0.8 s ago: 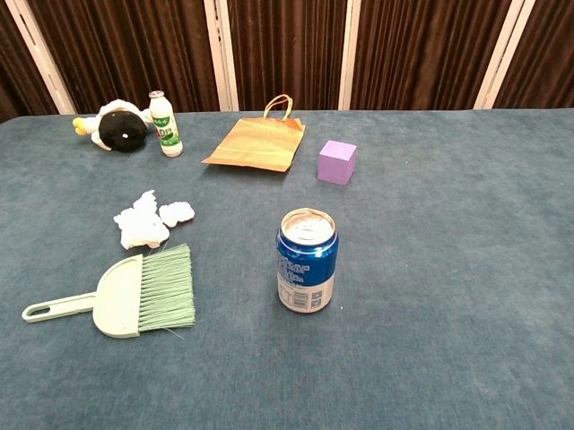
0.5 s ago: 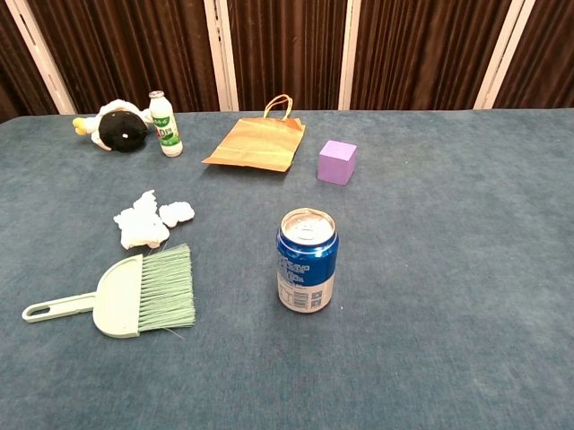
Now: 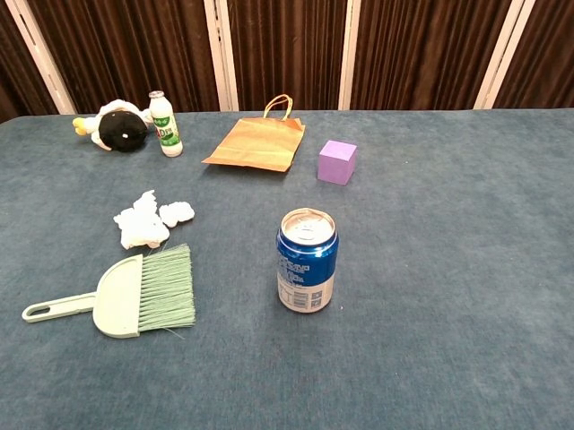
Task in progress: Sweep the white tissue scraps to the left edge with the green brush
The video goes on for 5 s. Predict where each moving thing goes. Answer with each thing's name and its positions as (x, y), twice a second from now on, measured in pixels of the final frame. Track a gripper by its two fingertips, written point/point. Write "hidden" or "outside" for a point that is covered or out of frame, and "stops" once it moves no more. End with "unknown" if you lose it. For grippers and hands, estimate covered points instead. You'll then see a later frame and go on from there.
green hand brush: (126, 295) (126, 295) (126, 295) (126, 295) (126, 295) (119, 296) (108, 246) (147, 203) (153, 204) (117, 209) (18, 147)
small white tissue ball: (177, 213) (177, 213) (177, 213) (177, 213) (177, 213) (177, 213) (177, 213) hidden hidden hidden (127, 214)
crumpled white tissue scrap: (141, 236) (141, 236) (141, 236) (141, 236) (141, 236) (141, 236) hidden (141, 236) (141, 236) (119, 241) (41, 250)
large white tissue scrap: (138, 222) (138, 222) (138, 222) (138, 222) (138, 222) (138, 222) hidden (138, 222) hidden hidden (66, 232)
small white tissue scrap: (146, 203) (146, 203) (146, 203) (146, 203) (146, 203) (146, 203) (146, 203) hidden hidden hidden (77, 208)
orange-tipped robot gripper: outside outside (20, 284)/(3, 319) (61, 288)/(49, 317) (75, 293)/(68, 317) (70, 288)/(60, 307) (56, 214)/(41, 231) (98, 162)/(83, 176) (109, 165)/(96, 179) (74, 175)/(61, 187) outside

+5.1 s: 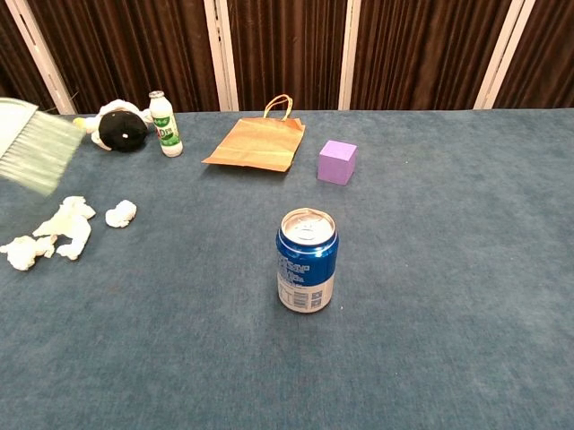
green hand brush: (2, 133) (136, 202) (91, 213) (0, 161) (51, 196) (35, 210) hidden hidden (16, 227) (7, 233) hidden
small white tissue ball: (121, 214) hidden hidden (62, 190) hidden (67, 185) stops
crumpled white tissue scrap: (27, 252) (27, 252) (27, 252) (27, 252) (27, 252) (27, 252) (27, 252) (27, 252) (27, 252) hidden (3, 233)
large white tissue scrap: (66, 232) (66, 232) (66, 232) (63, 229) (64, 230) (65, 230) (65, 230) (65, 230) hidden hidden (29, 215)
orange-tipped robot gripper: outside (94, 167)/(81, 179) (46, 183)/(34, 195) outside (25, 176)/(9, 190) outside outside outside outside outside outside

